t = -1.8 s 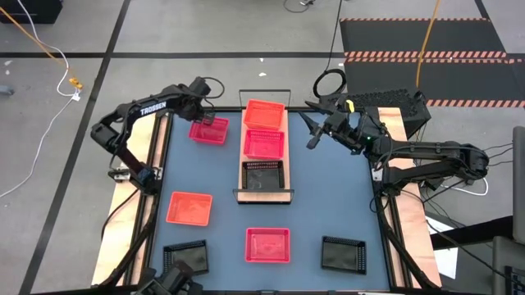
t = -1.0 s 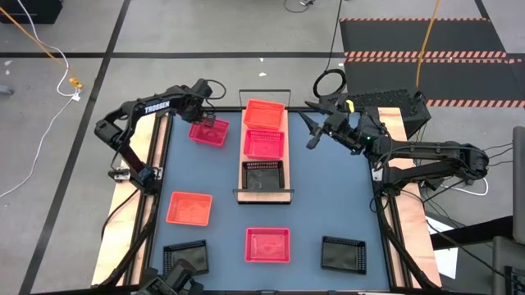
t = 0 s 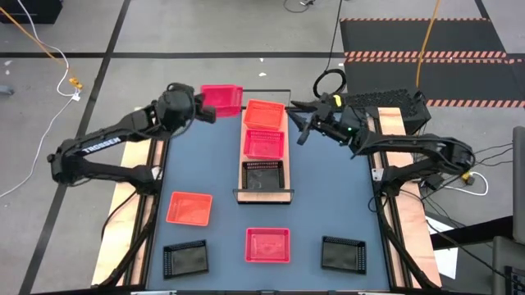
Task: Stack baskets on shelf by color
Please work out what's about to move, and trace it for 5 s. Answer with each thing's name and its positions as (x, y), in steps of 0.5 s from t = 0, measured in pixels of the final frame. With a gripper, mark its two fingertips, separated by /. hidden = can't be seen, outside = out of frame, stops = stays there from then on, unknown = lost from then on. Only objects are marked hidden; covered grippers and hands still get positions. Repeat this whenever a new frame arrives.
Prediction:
pink plastic basket: (221, 100) (243, 105) (262, 109) (269, 117) (274, 138) (268, 151) (263, 142) (266, 135) (266, 139) (264, 141) (262, 142)
robot's left gripper: (204, 95)/(204, 95) (233, 105)/(234, 105) (242, 108)/(242, 108) (249, 114)/(250, 114) (238, 108)/(243, 112) (224, 101)/(230, 106) (187, 90)/(194, 93) (186, 80)/(193, 82) stops
robot's right gripper: (286, 109)/(291, 102) (282, 113)/(286, 105) (283, 109)/(287, 101) (283, 106)/(284, 104) (293, 116)/(293, 116) (276, 153)/(276, 152) (278, 116)/(278, 116) (285, 123)/(285, 123) (279, 133)/(280, 133) stops

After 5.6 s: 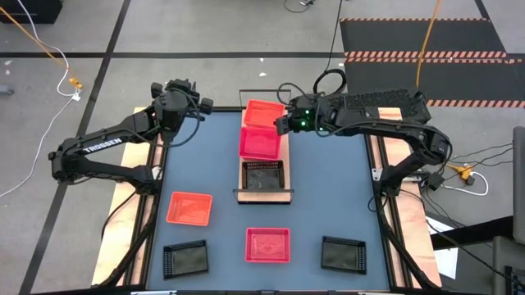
robot's left gripper: (188, 80)/(195, 82) (188, 80)/(195, 82) (188, 81)/(195, 83) (210, 92)/(216, 96) (223, 97)/(228, 102) (227, 90)/(232, 95) (230, 102)/(235, 107) (229, 106)/(233, 111) (231, 102)/(235, 107) stops
robot's right gripper: (274, 122)/(277, 122) (265, 132)/(268, 130) (272, 121)/(275, 118) (291, 141)/(292, 138) (303, 208)/(303, 203) (324, 242)/(321, 238) (327, 242)/(323, 240) (327, 240)/(324, 237) (365, 225)/(368, 221) (360, 242)/(365, 236) (356, 245)/(361, 241)

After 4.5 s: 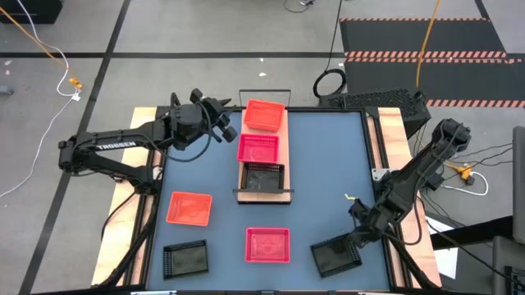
black plastic basket: (336, 255) (336, 255) (336, 255) (339, 253) (340, 233) (322, 172) (284, 162) (269, 161) (267, 169) (266, 178) (265, 182)
robot's left gripper: (231, 100)/(236, 105) (231, 100)/(236, 106) (231, 100)/(236, 106) (231, 100)/(236, 106) (231, 100)/(236, 106) (231, 100)/(236, 106) (229, 98)/(234, 103) (211, 97)/(217, 101) stops
robot's right gripper: (360, 242)/(365, 236) (356, 245)/(361, 241) (347, 243)/(352, 238) (346, 243)/(348, 240) (353, 218)/(353, 218) (348, 148)/(348, 148) (299, 132)/(299, 132) (285, 152)/(285, 152) (282, 162)/(282, 162) (280, 168)/(282, 168) (280, 169)/(284, 169)

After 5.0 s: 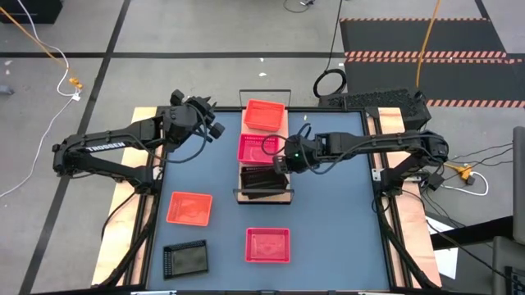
black plastic basket: (265, 182) (265, 182) (264, 182) (262, 193) (270, 212) (272, 216) (272, 216) (276, 218) (287, 223) (298, 228) (321, 221)
pink plastic basket: (267, 245) (267, 245) (267, 245) (267, 245) (267, 246) (267, 246) (267, 246) (268, 248) (268, 254) (269, 259) (269, 261)
robot's right gripper: (280, 169)/(284, 169) (275, 177)/(275, 172) (281, 181)/(280, 177) (283, 190)/(281, 186) (277, 175)/(276, 170) (296, 178)/(296, 173) (300, 218)/(298, 213) (294, 219)/(291, 217) (293, 216)/(290, 215) (306, 232)/(306, 232) (341, 232)/(341, 231)

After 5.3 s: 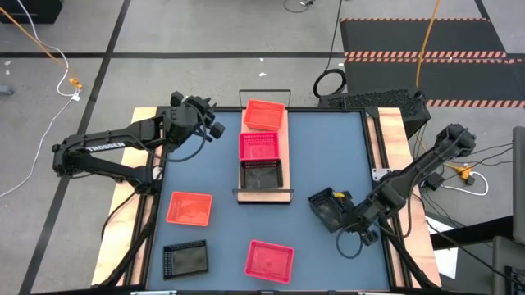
black plastic basket: (331, 210) (331, 208) (347, 203) (349, 219) (349, 223) (349, 223) (349, 223) (348, 223) (340, 234) (336, 239) (332, 205)
robot's right gripper: (343, 226)/(343, 226) (342, 227)/(342, 227) (341, 220)/(343, 216) (320, 208)/(322, 206) (358, 228)/(358, 228) (367, 222)/(367, 222) (379, 229)/(379, 229) (364, 228)/(375, 223) (360, 227)/(365, 225) (347, 232)/(347, 231) (356, 191)/(356, 191)

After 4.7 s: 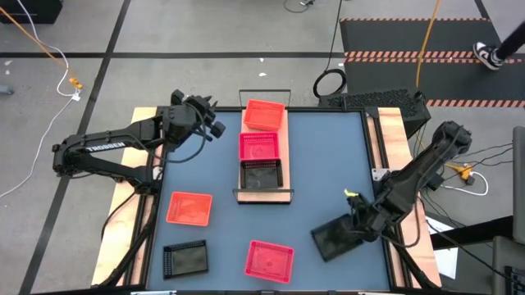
black plastic basket: (337, 238) (329, 184) (297, 142) (271, 157) (264, 169) (267, 170) (267, 172) (263, 174) stops
robot's left gripper: (212, 97)/(217, 101) (212, 96)/(217, 100) (212, 95)/(218, 99) (212, 96)/(217, 101) (212, 96)/(217, 101) (212, 96)/(217, 101) (212, 96)/(217, 101) (212, 96)/(217, 101) (212, 96)/(217, 101) (214, 94)/(219, 98) (217, 111)/(222, 115)
robot's right gripper: (351, 226)/(352, 225) (348, 170)/(348, 170) (324, 125)/(324, 125) (282, 150)/(282, 150) (278, 161)/(279, 161) (282, 165)/(282, 165) (283, 168)/(284, 167) (280, 170)/(284, 167) (282, 168)/(285, 164) (283, 153)/(286, 148) (303, 153)/(304, 146)

